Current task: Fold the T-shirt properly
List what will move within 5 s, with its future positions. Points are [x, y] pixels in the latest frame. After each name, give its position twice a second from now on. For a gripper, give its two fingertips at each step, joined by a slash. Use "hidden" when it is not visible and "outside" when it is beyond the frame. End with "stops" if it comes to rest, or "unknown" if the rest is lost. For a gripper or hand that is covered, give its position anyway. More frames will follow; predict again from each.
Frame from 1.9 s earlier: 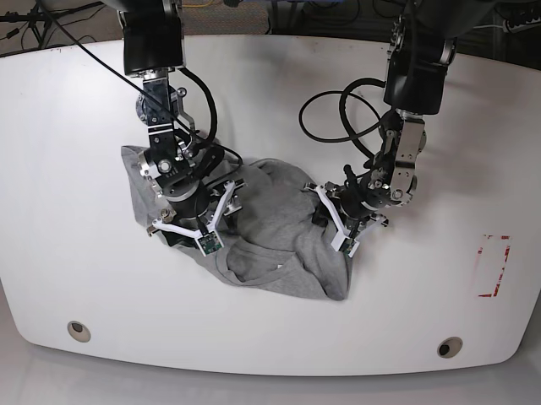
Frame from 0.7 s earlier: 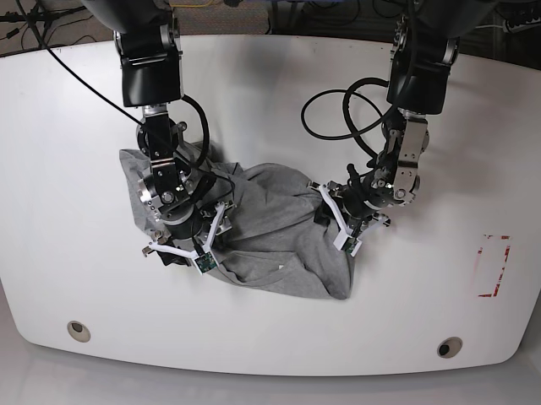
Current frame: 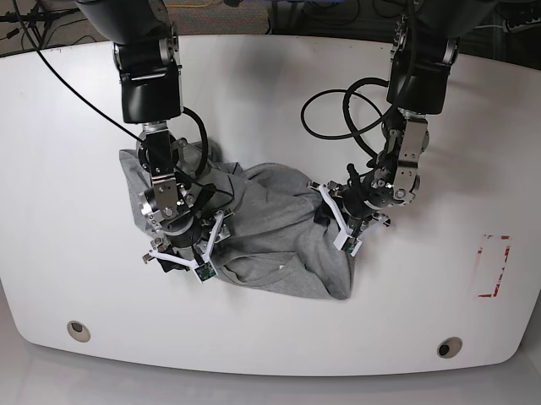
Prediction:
gray T-shirt: [243, 222] [243, 222] [243, 222] [240, 225] [236, 239] [218, 259] [201, 277] stops
robot's left gripper: [332, 225]/[322, 221] [332, 225]/[322, 221] [332, 225]/[322, 221] [336, 227]/[326, 223] [360, 247]/[350, 243] [386, 324]/[374, 320] [397, 350]/[383, 345] [359, 297]/[346, 293] [327, 250]/[298, 244] [298, 238]/[271, 237] [294, 247]/[267, 247]
robot's right gripper: [215, 254]/[188, 267] [209, 256]/[196, 262] [203, 264]/[202, 264] [194, 286]/[193, 286] [160, 338]/[159, 338] [143, 391]/[141, 391] outside outside [138, 403]/[137, 403] [138, 403]/[137, 403] [140, 395]/[138, 395]

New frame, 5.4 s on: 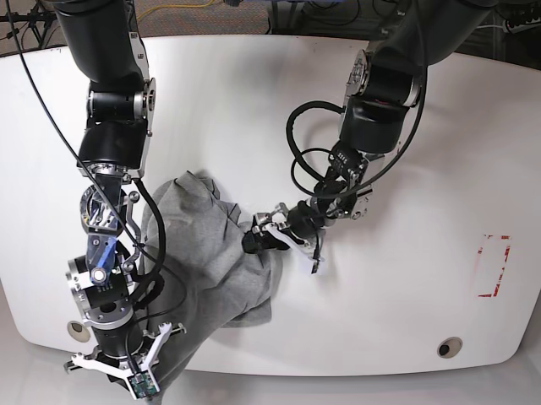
gray T-shirt: [201, 276] [202, 275] [204, 273] [222, 268] [250, 277] [292, 327] [340, 358] [367, 374] [344, 356] [324, 350] [309, 347]
robot's left gripper: [281, 250]/[256, 252] [258, 241]/[251, 241] [258, 243]/[257, 243] [302, 253]/[301, 254] [354, 274]/[353, 274] [420, 347]/[419, 347] outside outside outside stops
robot's right gripper: [140, 395]/[138, 395] [140, 395]/[139, 395] [140, 393]/[139, 393] [129, 389]/[128, 390] [133, 386]/[131, 387] outside outside outside outside outside outside

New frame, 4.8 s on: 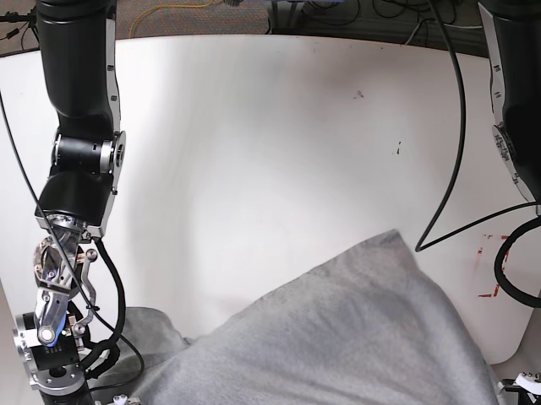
gray T-shirt: [313, 347] [302, 323] [291, 278] [298, 240] [301, 222] [306, 206] [312, 199] [313, 198] stops
robot's left gripper: outside outside [444, 333]/[443, 332] [432, 249]/[431, 249] [434, 190]/[433, 189] [446, 156]/[445, 156] [455, 147]/[454, 147] [455, 147]/[454, 147] [458, 141]/[450, 138] [484, 163]/[447, 154] [512, 226]/[479, 231]
robot's right gripper: outside outside [137, 337]/[136, 338] [141, 271]/[140, 271] [158, 215]/[156, 216] [163, 181]/[161, 181] [158, 171]/[157, 171] [164, 167]/[163, 167] [164, 167]/[162, 167] [163, 169]/[162, 169] [168, 175]/[167, 175]

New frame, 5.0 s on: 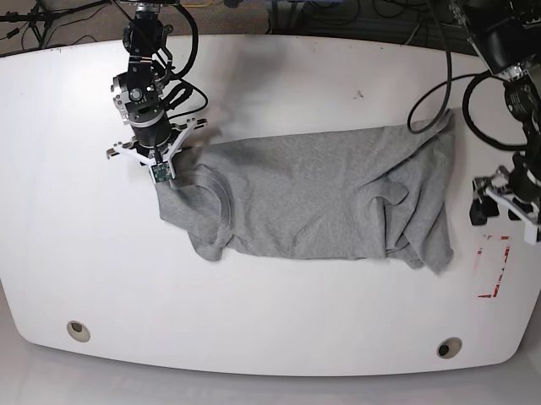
gray T-shirt: [314, 194] [314, 194] [314, 194] [314, 194] [314, 194] [318, 192] [333, 187] [348, 181] [363, 214] [352, 274] [341, 321]
robot's left gripper: [510, 223]/[477, 227] [497, 256]/[466, 262] [476, 261]/[446, 267] [452, 258]/[422, 262] [439, 258]/[434, 259] [440, 253]/[438, 253] [474, 254]/[473, 254] [496, 252]/[494, 252] [514, 284]/[512, 285] outside outside
robot's right gripper: [167, 174]/[166, 175] [167, 176]/[166, 176] [168, 176]/[167, 176] [168, 176]/[167, 176] [168, 179]/[167, 179] [168, 179]/[167, 179] [168, 179]/[167, 179] [167, 187]/[165, 187] [152, 215]/[151, 215] [114, 278]/[113, 278] [77, 350]/[75, 350]

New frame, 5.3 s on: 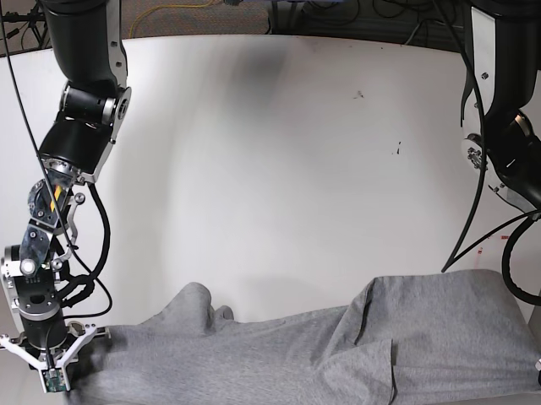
gray T-shirt: [334, 353] [332, 344] [330, 334] [317, 282] [309, 223] [314, 203] [318, 199] stops
robot's left gripper: outside outside outside [516, 331]/[515, 332] [482, 241]/[481, 241] [469, 173]/[468, 174] [467, 154]/[466, 154] [491, 154]/[463, 162] [504, 218]/[476, 227] [507, 241]/[480, 254] [475, 236]/[447, 246]
robot's right gripper: [60, 382]/[59, 382] outside [59, 399]/[57, 399] [74, 320]/[73, 320] [103, 230]/[102, 230] [122, 184]/[121, 184] [127, 180]/[126, 180] [127, 176]/[126, 176] [128, 178]/[127, 178] [126, 184]/[125, 185] [127, 189]/[125, 189]

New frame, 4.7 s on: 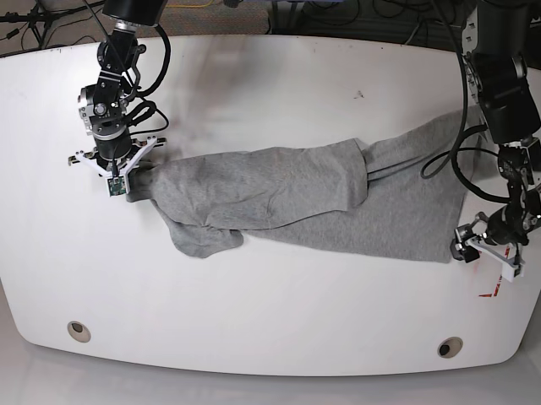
gray T-shirt: [320, 196] [320, 196] [320, 196] [320, 196] [320, 196] [322, 207] [325, 224] [330, 289] [320, 349] [320, 356] [321, 350]
robot's left gripper: [489, 248]/[461, 260] [472, 240]/[445, 250] [461, 247]/[433, 257] [438, 253]/[410, 259] [425, 251]/[424, 251] [421, 265]/[420, 265] [446, 310]/[445, 310] [484, 371]/[483, 371] outside outside outside
robot's right gripper: [126, 187]/[125, 187] [126, 189]/[125, 189] [127, 189]/[126, 189] [127, 189]/[126, 189] [127, 189]/[126, 189] [117, 207]/[115, 207] [96, 244]/[95, 245] [63, 303]/[62, 303] [26, 367]/[24, 367] [26, 391]/[25, 391] [26, 388]/[25, 388]

